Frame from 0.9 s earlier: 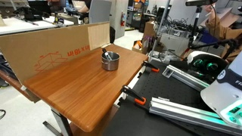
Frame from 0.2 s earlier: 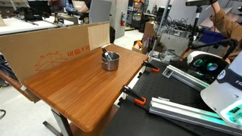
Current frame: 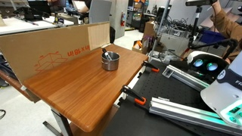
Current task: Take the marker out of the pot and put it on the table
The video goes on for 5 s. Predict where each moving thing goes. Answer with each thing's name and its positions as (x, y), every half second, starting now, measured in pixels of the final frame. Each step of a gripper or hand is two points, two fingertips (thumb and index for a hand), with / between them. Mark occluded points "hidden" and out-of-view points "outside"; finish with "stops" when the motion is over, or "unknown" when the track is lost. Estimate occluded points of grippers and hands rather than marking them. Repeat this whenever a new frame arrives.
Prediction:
operator's hand: (213, 1)/(211, 2) (213, 3)/(211, 5) (208, 11)/(205, 14) (210, 18)/(206, 19) (210, 25)/(206, 25) (209, 33)/(204, 33) (207, 38)/(203, 39) (207, 42)/(203, 44) (207, 44)/(203, 47) (206, 41)/(202, 43) (204, 35)/(200, 36)
gripper: outside outside outside (124, 14)/(116, 15) (121, 25)/(114, 29) (118, 35)/(112, 41) (114, 42)/(108, 48) (111, 47)/(104, 54) (109, 50)/(105, 54) (107, 50)/(106, 52) (106, 48)/(104, 49)

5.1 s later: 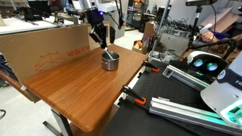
black and white marker: (108, 53) (107, 41) (115, 37) (122, 41) (122, 47) (123, 52) (124, 53) stops
operator's hand: (204, 34)/(200, 35) (203, 31)/(199, 34) (203, 36)/(200, 38) (203, 41)/(200, 44) (204, 48)/(200, 50) (206, 52)/(202, 54) (207, 53)/(203, 55) (207, 52)/(203, 53) (209, 42)/(205, 44) (211, 33)/(206, 35) (211, 37)/(206, 39)
gripper: (105, 46)/(104, 48) (104, 33)/(102, 33) (113, 29)/(111, 30) (120, 35)/(119, 35) (120, 41)/(118, 41) (121, 48)/(119, 49) (121, 50)/(119, 51) (123, 47)/(116, 50) (121, 43)/(113, 47) (118, 33)/(110, 36) (119, 28)/(112, 30)

